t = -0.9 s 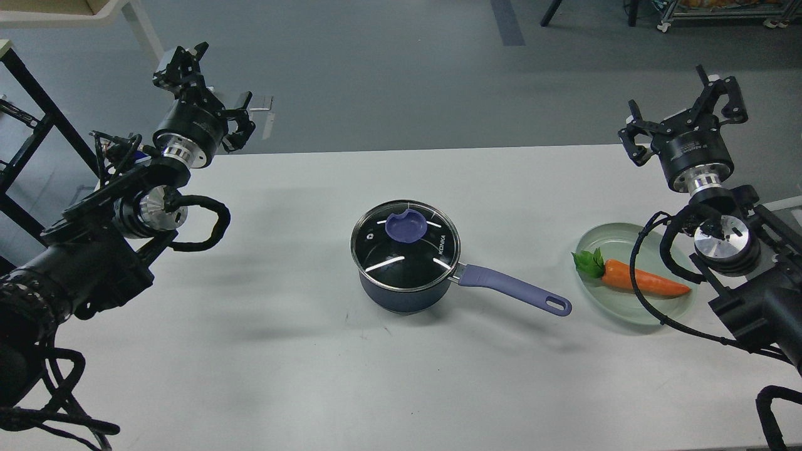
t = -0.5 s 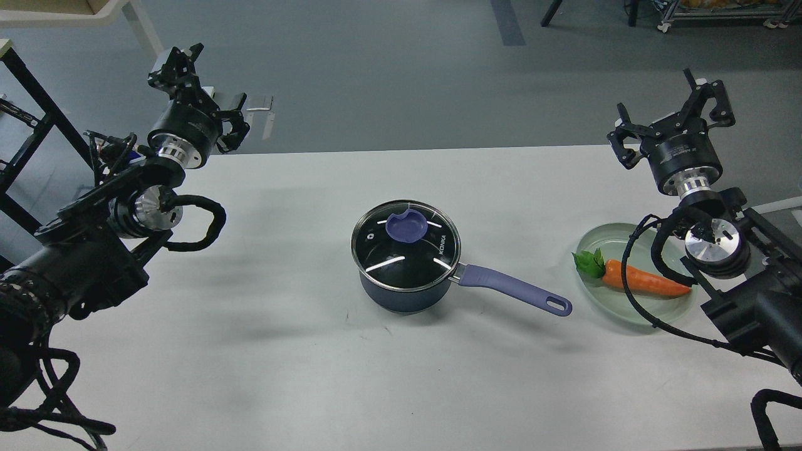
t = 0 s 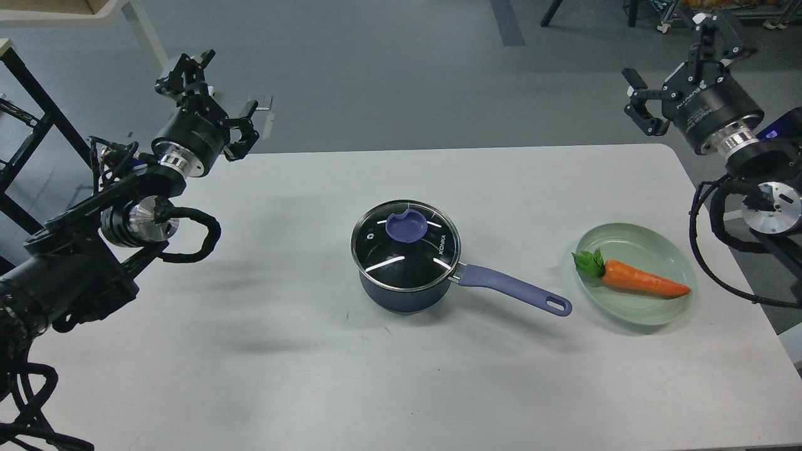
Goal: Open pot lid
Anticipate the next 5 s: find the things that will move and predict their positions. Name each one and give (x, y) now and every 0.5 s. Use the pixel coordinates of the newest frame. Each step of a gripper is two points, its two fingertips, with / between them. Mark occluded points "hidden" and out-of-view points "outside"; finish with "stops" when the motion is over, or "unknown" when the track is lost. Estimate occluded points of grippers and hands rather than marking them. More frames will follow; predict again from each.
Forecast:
glass lid with purple knob: (406, 244) (406, 244) (406, 244) (406, 244) (404, 245) (403, 246) (401, 248) (397, 251) (396, 251) (378, 224) (271, 220)
robot's left gripper: (209, 51)/(249, 97) (211, 66)/(246, 114) (227, 64)/(260, 113) (228, 62)/(261, 112) (226, 60)/(259, 110) (340, 52)/(334, 94) (442, 206)/(411, 173) (430, 242)/(404, 199) (419, 250)/(406, 226) (400, 212)/(388, 193) (287, 201)/(273, 184)
robot's right gripper: (675, 2)/(629, 62) (507, 109)/(537, 125) (492, 267)/(520, 237) (500, 303)/(512, 286) (496, 300)/(503, 289) (498, 301)/(504, 291) (494, 298)/(500, 288) stops

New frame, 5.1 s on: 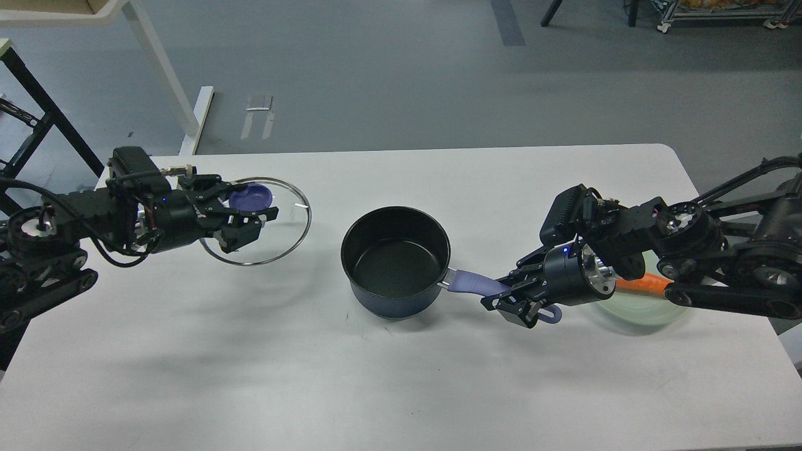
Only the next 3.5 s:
glass lid with purple knob: (254, 220) (208, 264) (219, 271) stops
robot's left gripper: (270, 207)/(256, 192) (224, 247)/(207, 235) (236, 264)/(206, 243) (230, 231)/(192, 214) (178, 82)/(149, 104) (140, 9)/(156, 61) (172, 24)/(206, 74) (176, 50)/(215, 96)
robot's right gripper: (490, 302)/(496, 291) (493, 301)/(499, 291) (493, 303)/(499, 291) (486, 307)/(505, 275) (477, 205)/(510, 179) outside/(618, 19) outside/(640, 40) (657, 49)/(611, 91)

